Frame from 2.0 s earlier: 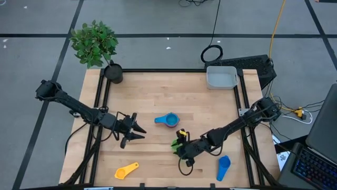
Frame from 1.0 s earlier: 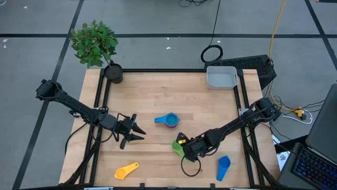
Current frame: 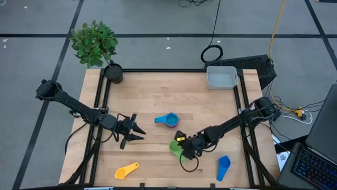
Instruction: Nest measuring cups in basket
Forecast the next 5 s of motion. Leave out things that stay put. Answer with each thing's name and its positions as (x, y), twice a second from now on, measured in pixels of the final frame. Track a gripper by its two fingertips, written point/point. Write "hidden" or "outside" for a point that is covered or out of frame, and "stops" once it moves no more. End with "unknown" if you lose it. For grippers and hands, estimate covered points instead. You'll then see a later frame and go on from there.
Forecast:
green measuring cup: (178, 150) (177, 148) (169, 142) (163, 128) (167, 117) (169, 118) stops
robot's right gripper: (180, 148)/(176, 145) (179, 146)/(179, 146) (171, 144)/(171, 144) (163, 128)/(163, 128) (170, 124)/(170, 124) (172, 123)/(172, 123) (170, 126)/(171, 122) (166, 127)/(167, 121) (181, 141)/(181, 135) (195, 158)/(195, 151) (219, 161)/(218, 155)

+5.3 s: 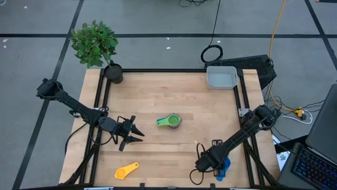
dark blue measuring cup: (224, 167) (223, 168) (221, 167) (214, 166) (202, 166) (195, 165) (193, 164) (186, 159) (185, 158) (182, 154) (180, 150)
robot's right gripper: (220, 163)/(220, 157) (222, 163)/(221, 157) (226, 159)/(225, 154) (218, 156)/(218, 156) (203, 157)/(203, 157) (199, 155)/(199, 155) (197, 154)/(197, 154) (189, 149)/(189, 149) (188, 149)/(188, 149) (186, 145)/(186, 145) (185, 142)/(185, 142)

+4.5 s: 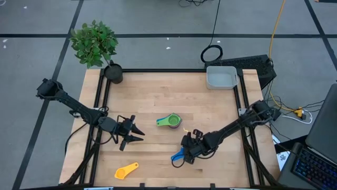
dark blue measuring cup: (182, 154) (180, 150) (177, 147) (174, 144) (171, 137) (169, 125) (170, 122) stops
robot's right gripper: (186, 145)/(186, 145) (185, 142)/(185, 142) (181, 141)/(181, 141) (175, 140)/(175, 140) (173, 126)/(173, 126) (172, 118)/(172, 118) (175, 115)/(175, 115) (174, 116)/(175, 114) (174, 118)/(175, 116) (163, 121)/(163, 118) (158, 139)/(157, 136)

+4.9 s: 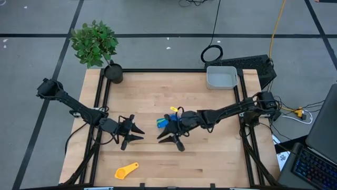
yellow measuring cup: (126, 171) (126, 171) (126, 171) (126, 170) (127, 164) (131, 154) (135, 142) (136, 142) stops
robot's left gripper: (145, 134)/(144, 139) (138, 144)/(137, 148) (135, 163)/(134, 167) (123, 176)/(124, 180) (120, 164)/(121, 169) (127, 148)/(128, 152) (132, 140)/(133, 144) (132, 140)/(133, 144) (131, 142)/(132, 146) (131, 140)/(134, 148) (131, 137)/(134, 145)
robot's right gripper: (158, 139)/(157, 136) (158, 142)/(157, 139) (161, 131)/(160, 128) (163, 128)/(163, 125) stops

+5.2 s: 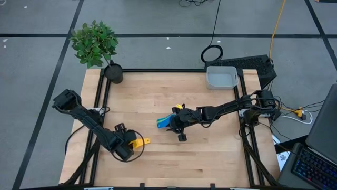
yellow measuring cup: (138, 143) (139, 139) (140, 140) (151, 137) (162, 134) (170, 125) (175, 120) (177, 121) stops
robot's left gripper: (130, 134)/(133, 143) (132, 135)/(133, 139) (134, 135)/(134, 136) (142, 131)/(142, 132) (156, 127)/(156, 128) (162, 115)/(162, 115) (169, 112)/(169, 112) (172, 115)/(172, 115) (175, 114)/(175, 115) (175, 113)/(174, 117) (175, 115)/(174, 120)
robot's right gripper: (165, 129)/(165, 126) (166, 129)/(165, 126) (173, 114)/(174, 111) (179, 103)/(180, 100) (190, 101)/(191, 98) (195, 108)/(196, 106) (201, 112)/(203, 109) (200, 113)/(201, 111) (199, 117)/(200, 115) (198, 119)/(199, 118) (202, 117)/(203, 115)

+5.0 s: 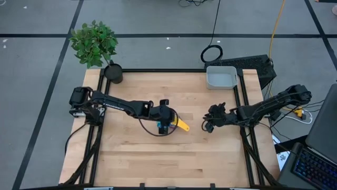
robot's left gripper: (175, 115)/(174, 120) (161, 126)/(160, 131) (160, 131)/(159, 136) (165, 129)/(164, 134) (170, 138)/(168, 143) (162, 135)/(161, 140) (155, 133)/(155, 137) (152, 133)/(152, 137) (148, 123)/(150, 127) stops
robot's right gripper: (202, 117)/(203, 115) (200, 122)/(201, 120) (195, 123)/(196, 121) (193, 124)/(194, 121) (190, 125)/(190, 122) (191, 118)/(192, 115) (187, 120)/(187, 118) (190, 118)/(191, 115) (185, 123)/(186, 121) (181, 132)/(182, 129) (185, 126)/(186, 124)

